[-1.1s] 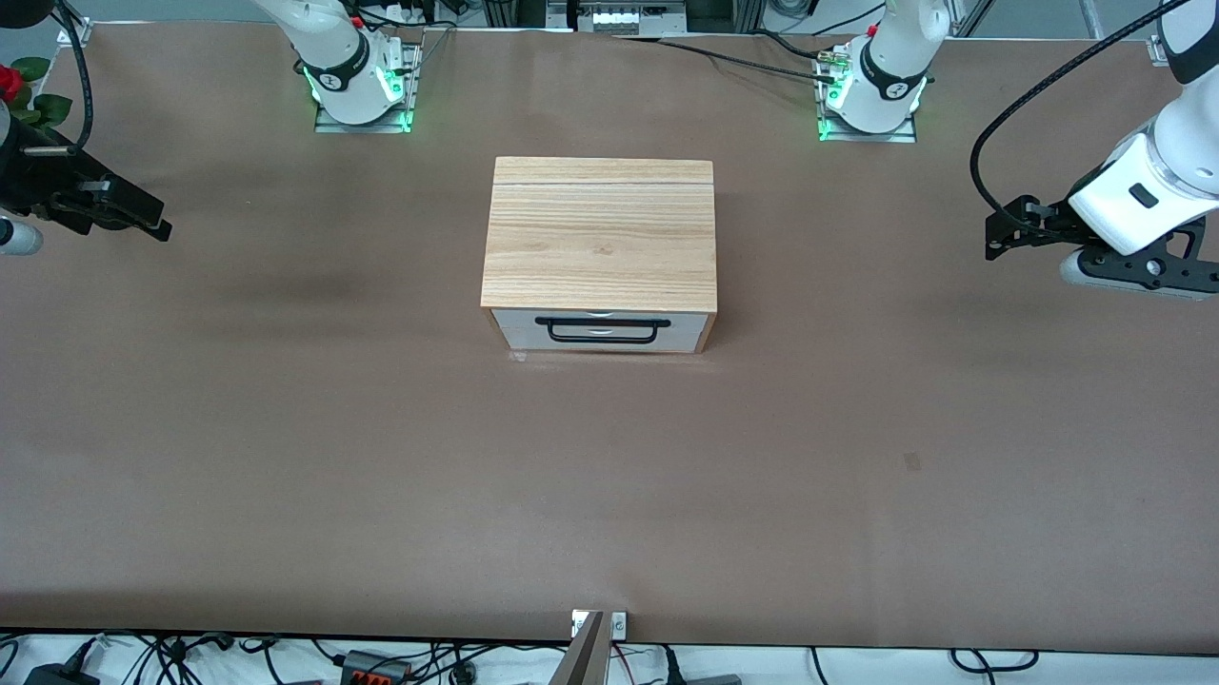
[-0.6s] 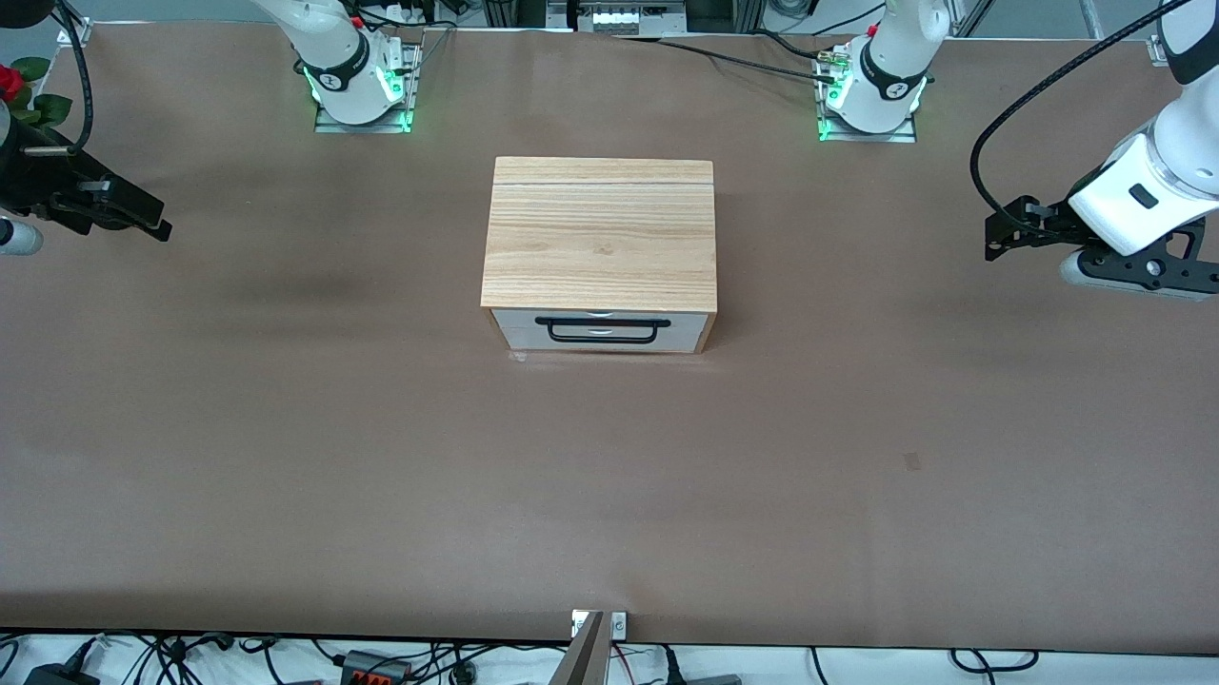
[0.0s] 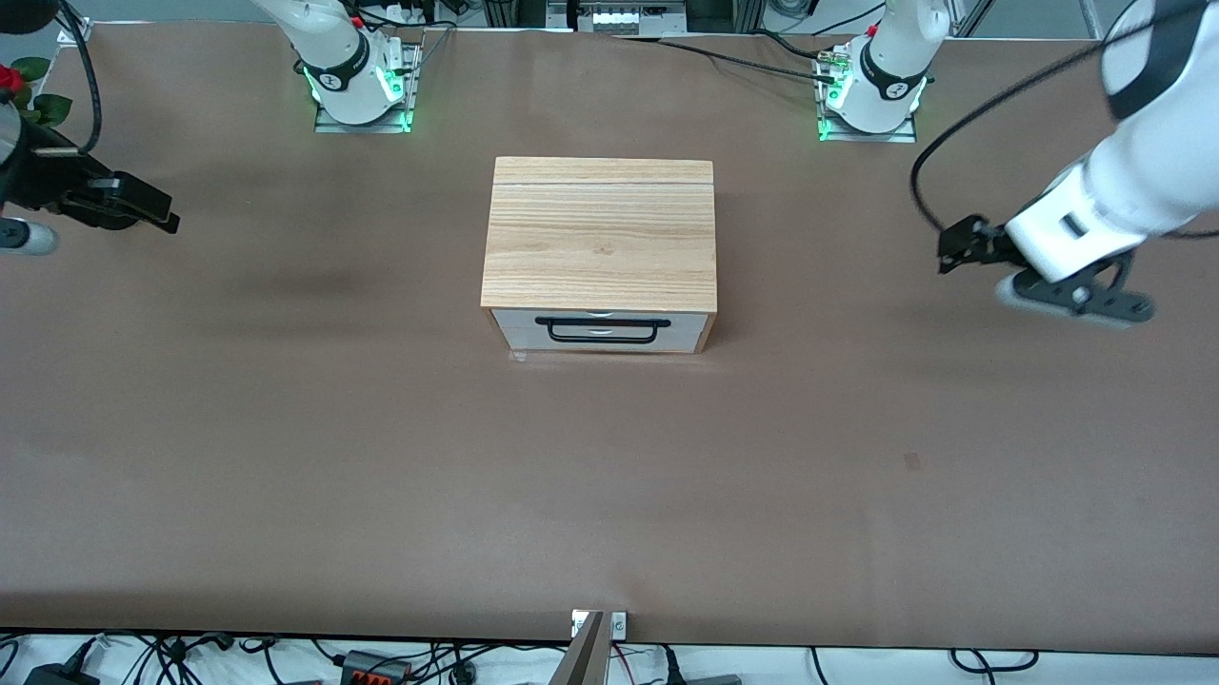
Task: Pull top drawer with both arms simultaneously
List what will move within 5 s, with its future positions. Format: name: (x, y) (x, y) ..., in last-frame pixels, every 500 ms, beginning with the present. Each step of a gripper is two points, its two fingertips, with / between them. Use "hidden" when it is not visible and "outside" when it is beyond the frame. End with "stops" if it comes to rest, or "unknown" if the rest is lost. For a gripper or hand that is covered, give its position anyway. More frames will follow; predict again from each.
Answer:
robot's left gripper: (941, 268)/(1013, 284) (823, 324)/(870, 338) (732, 328)/(752, 347) (670, 334)/(679, 347) (655, 330)/(662, 339) (639, 328)/(646, 334) (631, 328)/(636, 333) (630, 330)/(632, 333) (629, 332)/(632, 335) (629, 343)/(631, 346) (631, 367)/(633, 369)
robot's right gripper: (102, 220)/(173, 226) (233, 237)/(286, 236) (358, 292)/(381, 287) (441, 334)/(445, 321) (520, 350)/(519, 331) (553, 343)/(551, 324) (565, 339)/(565, 328) (566, 337)/(567, 333) (566, 338)/(566, 334) (565, 349)/(566, 345) (568, 375)/(568, 371)

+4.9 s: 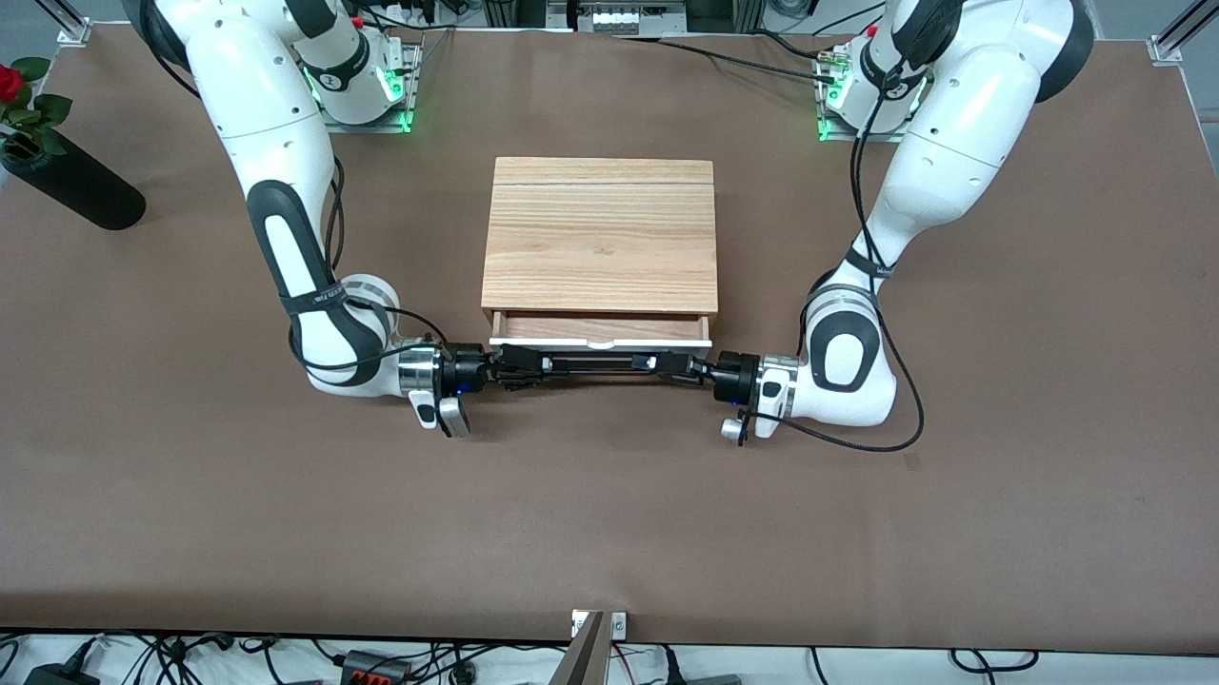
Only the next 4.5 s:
robot's left gripper: (631, 362)/(633, 364) (632, 379)/(634, 380) (632, 381)/(634, 382) (649, 396)/(657, 402) (699, 419)/(711, 430) (799, 404)/(820, 428) (877, 374)/(920, 407) (955, 350)/(1010, 382) (1011, 329)/(1085, 332) (1005, 307)/(1081, 309)
robot's right gripper: (568, 371)/(568, 367) (569, 388)/(569, 384) (558, 405)/(558, 396) (543, 416)/(543, 397) (497, 422)/(508, 399) (376, 403)/(414, 375) (221, 329)/(284, 315) (103, 246)/(176, 242) (76, 230)/(154, 229) (77, 212)/(152, 213)

